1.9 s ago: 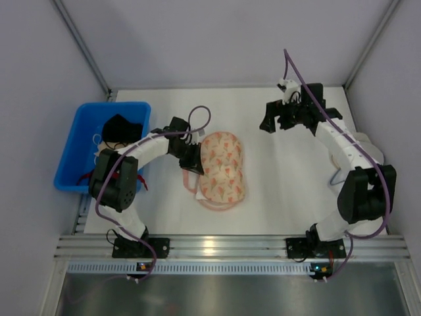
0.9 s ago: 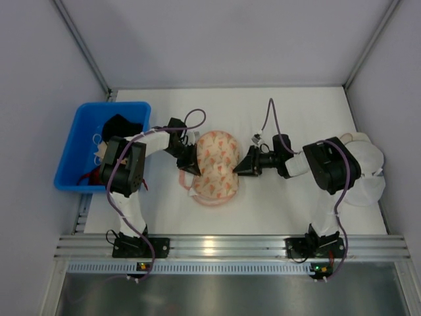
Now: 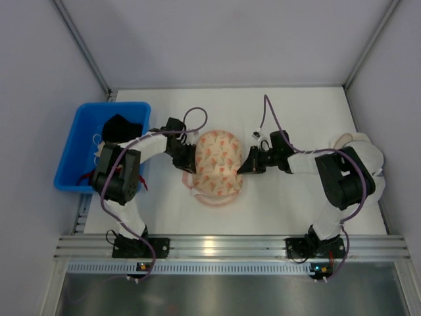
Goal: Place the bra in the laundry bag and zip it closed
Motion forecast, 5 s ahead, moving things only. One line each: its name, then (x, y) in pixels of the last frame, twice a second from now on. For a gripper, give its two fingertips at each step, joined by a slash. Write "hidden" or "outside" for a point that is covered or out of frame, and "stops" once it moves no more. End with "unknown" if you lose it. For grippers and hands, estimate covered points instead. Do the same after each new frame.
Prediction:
peach patterned laundry bag: (217, 167) (218, 169) (218, 169) (218, 170) (218, 170) (215, 172) (214, 172) (214, 172) (212, 172) stops
robot's left gripper: (192, 172)/(195, 172) (217, 154)/(222, 169) (246, 196)/(239, 209) (245, 191)/(239, 202) (240, 198)/(240, 198) (234, 212)/(234, 212) (242, 207)/(242, 207) (248, 199)/(248, 199) (237, 207)/(237, 207) (239, 207)/(239, 207) (246, 198)/(246, 198)
robot's right gripper: (238, 172)/(238, 172) (238, 175)/(238, 175) (236, 174)/(236, 174) (236, 175)/(236, 175) (237, 175)/(237, 175) (236, 173)/(236, 173) (236, 170)/(249, 172) (241, 183)/(244, 185) (242, 178)/(242, 178) (242, 172)/(245, 173) (251, 174)/(262, 178)

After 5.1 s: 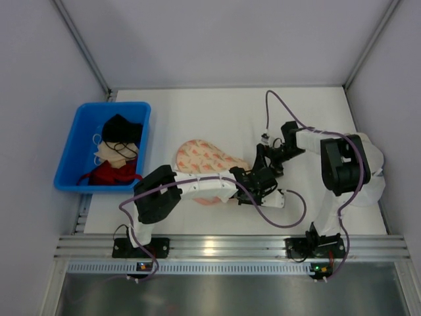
robot's left gripper: (246, 197)/(246, 197) (248, 196)/(248, 196) (242, 203)/(242, 203) (241, 180)/(240, 204) (211, 182)/(216, 206) (222, 181)/(225, 202) (221, 177)/(225, 197) (223, 176)/(226, 194) (228, 174)/(230, 192) (231, 174)/(235, 191) (230, 175)/(234, 193)
robot's right gripper: (250, 176)/(261, 180) (247, 186)/(247, 186) (249, 185)/(249, 185) (249, 184)/(249, 184) (248, 185)/(249, 185) (248, 185)/(248, 185) (247, 185)/(247, 185) (246, 189)/(246, 189) (245, 190)/(245, 190) (241, 186)/(248, 192) (244, 189)/(244, 189)

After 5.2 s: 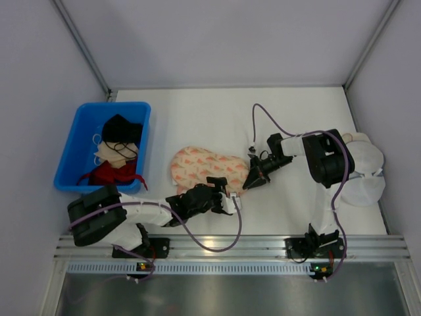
peach patterned laundry bag: (207, 174) (207, 174) (207, 174) (207, 174) (207, 174) (207, 175) (207, 178) (215, 173) (220, 174) (223, 170) (222, 171)
robot's left gripper: (226, 178)/(229, 198) (227, 194)/(224, 207) (236, 200)/(230, 207) (241, 193)/(237, 198) (246, 195)/(242, 198) (244, 197)/(244, 197) (237, 204)/(237, 204) (229, 201)/(229, 201) (219, 200)/(219, 200) (223, 190)/(223, 190) (224, 192)/(224, 192)
robot's right gripper: (243, 189)/(243, 189) (243, 188)/(243, 188) (242, 189)/(242, 189) (242, 189)/(242, 189) (242, 189)/(242, 189) (242, 189)/(242, 189) (243, 189)/(243, 190) (249, 186)/(249, 187) (255, 188)/(255, 188) (259, 179)/(259, 179) (255, 159)/(263, 163)

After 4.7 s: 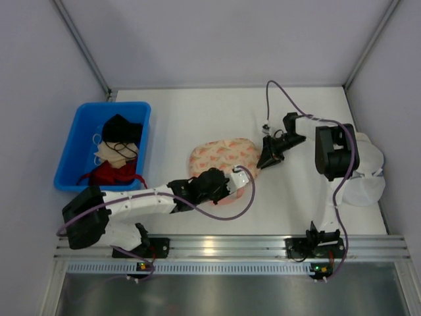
peach patterned laundry bag: (224, 167) (221, 174) (220, 171) (222, 169) (225, 162) (227, 159) (227, 158) (224, 158) (223, 158) stops
robot's left gripper: (227, 188)/(227, 188) (226, 190)/(226, 190) (233, 181)/(233, 181) (227, 188)/(227, 188) (218, 193)/(218, 193) (226, 187)/(226, 187) (228, 183)/(228, 183) (229, 183)/(229, 183) (208, 157)/(223, 175) (216, 164)/(221, 187) (218, 161)/(223, 183)
robot's right gripper: (258, 168)/(260, 168) (259, 161)/(269, 166) (246, 167)/(253, 174) (247, 167)/(247, 167) (251, 158)/(252, 158) (254, 148)/(261, 154) (234, 168)/(239, 173) (232, 172)/(232, 172) stops

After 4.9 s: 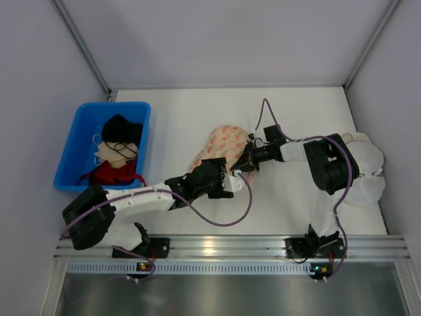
robot's left gripper: (218, 162)/(223, 184) (216, 159)/(221, 179) (223, 159)/(226, 179) (219, 172)/(221, 193) (227, 191)/(223, 203) (246, 182)/(241, 190) (241, 181)/(237, 187) (236, 190)/(232, 196) (233, 190)/(230, 195) (226, 197)/(226, 197) (233, 197)/(231, 200)

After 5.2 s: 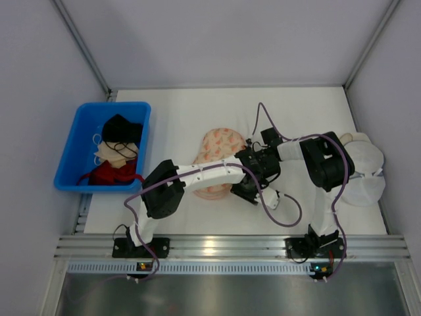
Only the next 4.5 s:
peach patterned laundry bag: (218, 164) (218, 164) (218, 164) (218, 166) (216, 164) (214, 161) (211, 163) (206, 169) (204, 173) (205, 173)
robot's left gripper: (241, 185)/(236, 193) (235, 184)/(231, 192) (231, 192)/(231, 192) (226, 207)/(226, 207) (237, 195)/(237, 195) (241, 187)/(241, 187) (233, 202)/(233, 202) (241, 200)/(241, 200) (246, 192)/(246, 192) (233, 205)/(233, 205)
robot's right gripper: (231, 175)/(231, 175) (231, 175)/(231, 175) (232, 176)/(232, 176) (233, 174)/(233, 174) (238, 161)/(247, 170) (236, 176)/(236, 177) (237, 175)/(237, 175) (236, 161)/(244, 169) (238, 178)/(244, 184) (242, 178)/(242, 178)

